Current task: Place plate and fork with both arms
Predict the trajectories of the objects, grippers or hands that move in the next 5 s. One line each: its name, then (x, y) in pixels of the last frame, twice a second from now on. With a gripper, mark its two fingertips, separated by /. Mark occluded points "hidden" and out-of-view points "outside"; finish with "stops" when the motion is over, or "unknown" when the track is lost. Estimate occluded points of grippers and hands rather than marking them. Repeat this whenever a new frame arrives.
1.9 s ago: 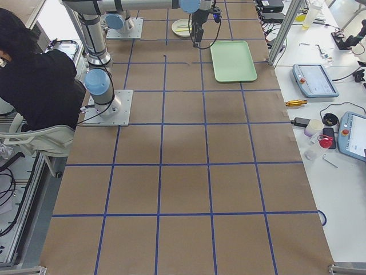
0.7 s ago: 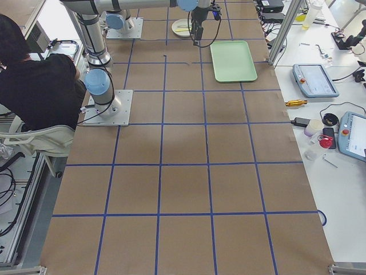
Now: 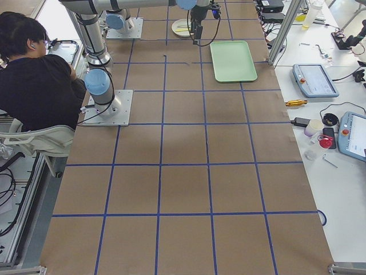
round white plate: (184, 27) (184, 27) (184, 27) (184, 27) (184, 27) (184, 27) hidden hidden hidden (228, 37) (228, 45)
yellow plastic fork: (185, 29) (185, 29) (185, 29) (185, 29) (185, 29) (185, 29) hidden hidden hidden (228, 40) (228, 48)
pale green spoon: (185, 26) (185, 26) (185, 26) (185, 26) (185, 26) (185, 26) hidden hidden hidden (229, 35) (230, 43)
robot's left gripper: outside/(188, 3) outside/(189, 3) outside/(192, 3) (188, 4)/(188, 9) (183, 15)/(183, 18) (182, 19)/(182, 22) (185, 18)/(185, 19) (191, 10)/(191, 10) (202, 14)/(203, 14) (218, 29)/(218, 29) (227, 42)/(227, 43)
robot's right gripper: (192, 34)/(195, 44) (193, 35)/(195, 45) (193, 38)/(196, 48) (193, 40)/(196, 51) (193, 41)/(195, 51) (192, 43)/(195, 53) (192, 44)/(194, 54) (192, 44)/(195, 54) (193, 44)/(195, 54) (193, 45)/(196, 56) (195, 47)/(197, 57)

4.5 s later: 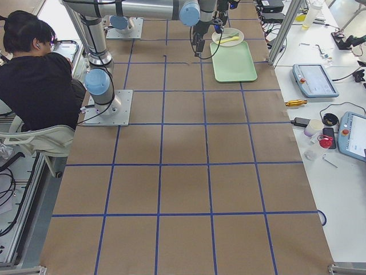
round white plate: (228, 37) (228, 46) (229, 55) (229, 59) stops
yellow plastic fork: (228, 40) (228, 49) (229, 57) (229, 62) stops
pale green spoon: (229, 35) (230, 44) (230, 53) (230, 57) stops
robot's left gripper: (219, 30)/(220, 30) (227, 43)/(227, 43) (225, 50)/(226, 50) (225, 51)/(225, 51) (225, 36)/(226, 40) (217, 21)/(217, 28) (214, 21)/(214, 27) (213, 21)/(213, 28) stops
robot's right gripper: (194, 45)/(196, 56) (195, 47)/(197, 58) (195, 47)/(198, 58) (198, 48)/(200, 59) (215, 48)/(217, 59) (227, 53)/(229, 60) (228, 57)/(230, 63) (226, 58)/(227, 65) (223, 59)/(225, 66) (222, 60)/(224, 67) (223, 62)/(224, 67)

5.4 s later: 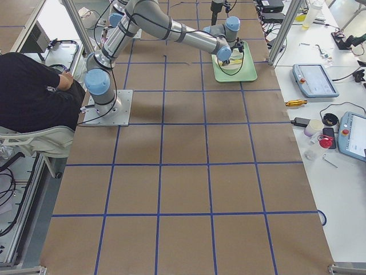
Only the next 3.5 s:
yellow plastic fork: (229, 62) (231, 59) (234, 63) (233, 69) (233, 75) stops
robot's left gripper: (212, 23)/(212, 29) (212, 23)/(212, 29) (212, 23)/(212, 29) (212, 24)/(212, 30) (212, 23)/(212, 30) (213, 20)/(212, 27) (208, 7)/(208, 14) outside/(199, 4)
robot's right gripper: (223, 64)/(224, 65) (227, 59)/(227, 60) (231, 64)/(231, 65) (230, 73)/(230, 74) (226, 75)/(226, 76) (225, 64)/(228, 71) (214, 52)/(216, 61) (197, 36)/(199, 47)

